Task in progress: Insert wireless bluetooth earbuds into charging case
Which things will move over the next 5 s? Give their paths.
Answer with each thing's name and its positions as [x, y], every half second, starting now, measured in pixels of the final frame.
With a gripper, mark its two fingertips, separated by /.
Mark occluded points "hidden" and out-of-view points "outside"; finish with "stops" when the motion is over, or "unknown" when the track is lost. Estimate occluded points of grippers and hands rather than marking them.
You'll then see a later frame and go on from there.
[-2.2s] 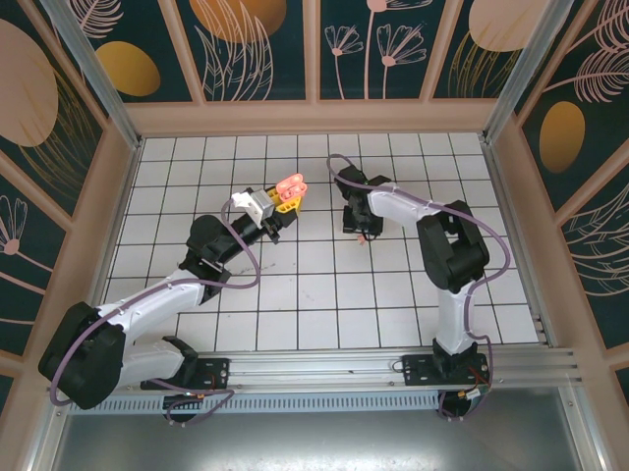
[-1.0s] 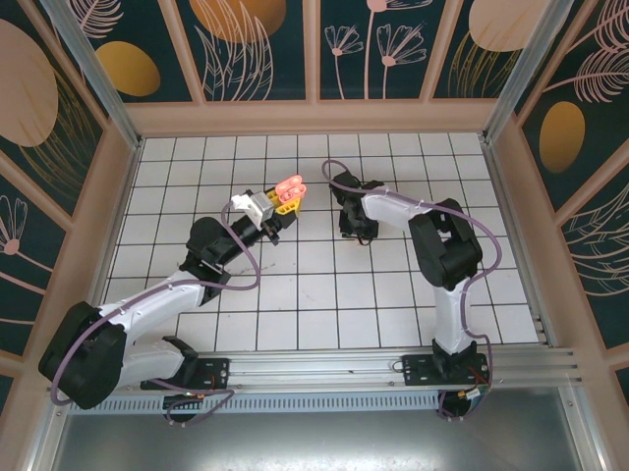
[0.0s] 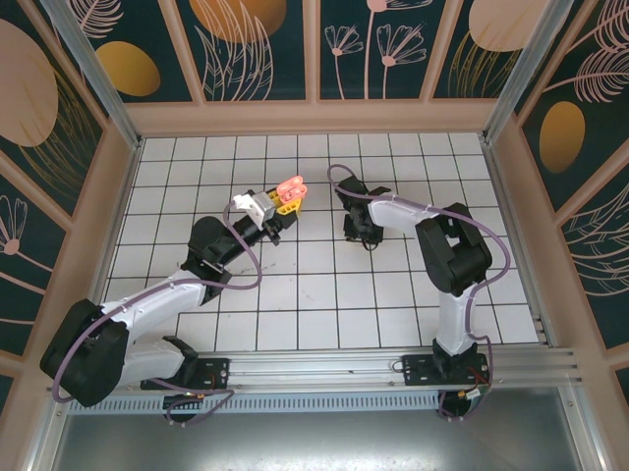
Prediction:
pink charging case: [292, 190] [292, 190] [292, 190] [293, 188] [297, 187] [307, 185] [312, 182] stops
robot's left gripper: [295, 191]/[300, 198] [295, 191]/[300, 198] [295, 191]/[300, 197] [295, 189]/[301, 195] [299, 187]/[304, 194] [310, 186]/[315, 193] [315, 183]/[320, 190] stops
robot's right gripper: [357, 238]/[367, 238] [357, 238]/[366, 238] [357, 238]/[364, 238] [360, 228]/[367, 228] [351, 184]/[359, 184] [340, 151]/[348, 150] [324, 161]/[332, 158] [322, 164]/[330, 161] [319, 167]/[326, 164] stops

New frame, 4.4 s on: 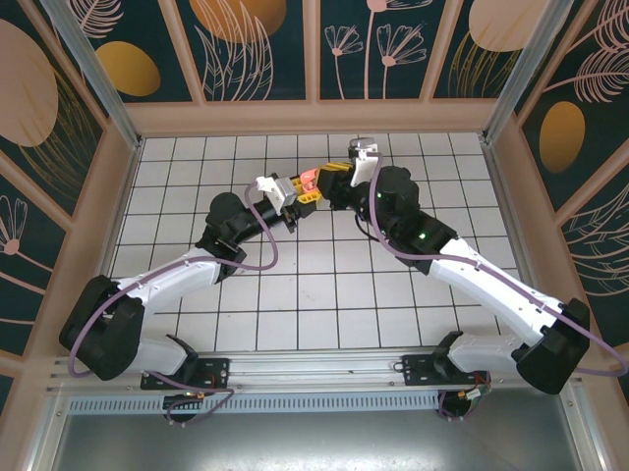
pink charging case: [314, 181] [315, 181] [316, 181] [316, 182] [316, 181] [319, 178] [319, 176] [320, 181] [322, 189] [323, 196] [323, 206]
pink earbud: hidden hidden hidden hidden hidden [326, 179] [326, 178] [327, 183] [328, 191] [329, 198] hidden
robot's left gripper: [318, 181]/[323, 189] [318, 182]/[323, 189] [318, 182]/[323, 190] [318, 183]/[323, 190] [320, 182]/[324, 189] [322, 180]/[326, 187] [322, 177]/[327, 185] [322, 178]/[327, 185] [323, 191]/[327, 198] [326, 197]/[329, 205] [328, 201]/[332, 208]
robot's right gripper: [321, 167]/[328, 165] [322, 168]/[329, 166] [318, 178]/[325, 175] [317, 180]/[327, 175] [318, 180]/[332, 174] [320, 183]/[335, 177] [318, 191]/[337, 182] [329, 160]/[351, 153] [330, 143]/[338, 142] [320, 163]/[321, 163] [330, 190]/[331, 190]

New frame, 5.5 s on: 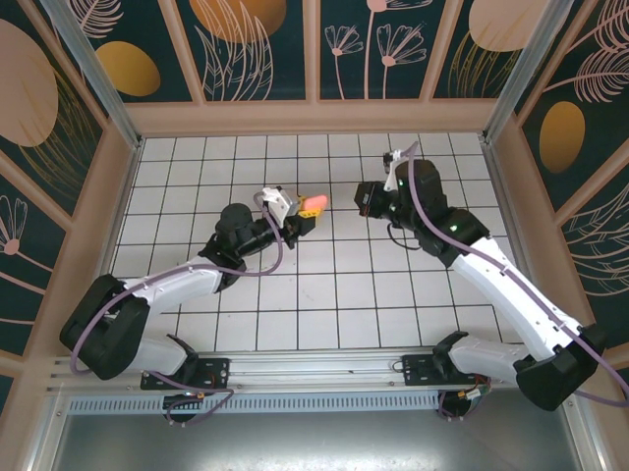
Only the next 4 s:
pink charging case: [314, 204] [295, 224] [280, 229] [275, 238] [273, 245] stops
robot's left gripper: [316, 202]/[321, 208] [296, 224]/[301, 227] [275, 226]/[280, 226] [276, 246]/[281, 246] [270, 249]/[282, 248] [238, 240]/[261, 235] [181, 202]/[218, 197] [167, 218]/[203, 212] [172, 213]/[207, 210]
robot's right gripper: [358, 189]/[360, 189] [372, 220]/[375, 221] [376, 223]/[379, 223] [377, 220]/[381, 221] [376, 211]/[384, 212] [374, 201]/[399, 204] [434, 189]/[470, 203] [438, 215]/[473, 226] [431, 213]/[465, 217]

